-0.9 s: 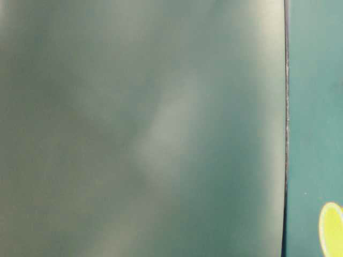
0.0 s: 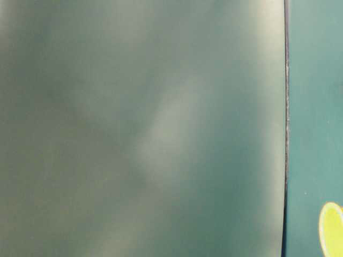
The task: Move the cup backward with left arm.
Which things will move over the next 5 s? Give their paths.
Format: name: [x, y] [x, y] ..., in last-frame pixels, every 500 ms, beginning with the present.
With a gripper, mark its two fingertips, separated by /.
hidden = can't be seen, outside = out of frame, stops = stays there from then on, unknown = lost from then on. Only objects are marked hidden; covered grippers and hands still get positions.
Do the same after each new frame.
yellow-orange plastic cup: [333, 231] [333, 231] [333, 231] [333, 231] [334, 230] [335, 224] [336, 219] [336, 217] [329, 202] [315, 195] [293, 188]
black robot gripper: outside [234, 254]/[252, 256] [279, 251]/[306, 256] [314, 250]/[338, 256] [329, 246]/[342, 255] [332, 227]/[342, 247] [337, 217]/[342, 236] [338, 215]/[342, 232] [327, 197]/[342, 206] [313, 189]/[328, 193] [291, 182]/[301, 182]

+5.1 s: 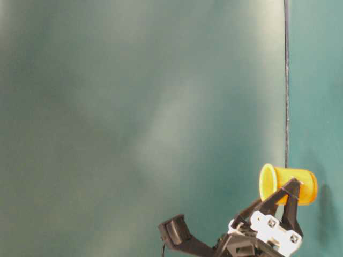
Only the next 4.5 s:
yellow-orange plastic cup: [289, 186] [282, 189] [279, 190] [276, 191] [275, 191] [276, 192] [277, 192] stops
black robot gripper: [286, 181]/[296, 180] [281, 183]/[289, 182] [278, 184]/[286, 183] [276, 185]/[282, 184] [275, 185]/[281, 184] [276, 185]/[282, 184] [276, 186]/[283, 185] [277, 187]/[283, 186] stops

